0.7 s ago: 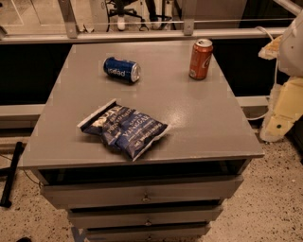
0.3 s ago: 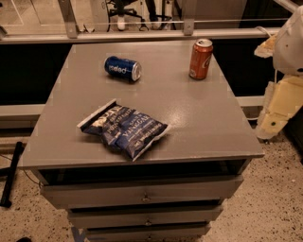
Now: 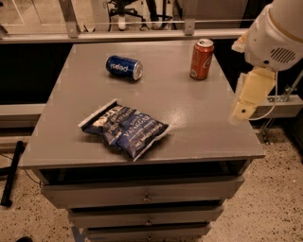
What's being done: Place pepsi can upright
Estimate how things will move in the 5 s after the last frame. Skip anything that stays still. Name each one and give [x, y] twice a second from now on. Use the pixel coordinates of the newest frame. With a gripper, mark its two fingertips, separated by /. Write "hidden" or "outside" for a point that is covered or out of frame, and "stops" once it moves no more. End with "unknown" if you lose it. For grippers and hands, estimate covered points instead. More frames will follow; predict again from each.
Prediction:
robot gripper: [234, 121]/[233, 47] [188, 106]/[193, 47] [163, 98]/[171, 46] [146, 91]/[156, 43] [127, 83]/[139, 42] [114, 79]/[127, 44] [107, 79]/[120, 46] [104, 81]/[116, 48] [105, 85]/[115, 51] [106, 88]/[115, 54] [108, 81]/[117, 52]

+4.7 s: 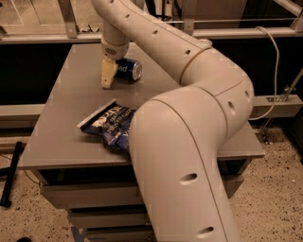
blue Pepsi can: [124, 68] [127, 64] [131, 60] [135, 59] [140, 62] [151, 62] [168, 64] [178, 68] [181, 72] [182, 75] [183, 76]
robot gripper: [106, 88]/[115, 54] [109, 78]/[118, 51] [112, 68]/[121, 48] [117, 61]/[124, 46] [122, 60]/[130, 47] [135, 58]/[142, 45] [153, 58]/[160, 45] [165, 62]/[172, 49] [168, 66]/[175, 53] [169, 69]/[177, 56] [171, 79]/[185, 60]

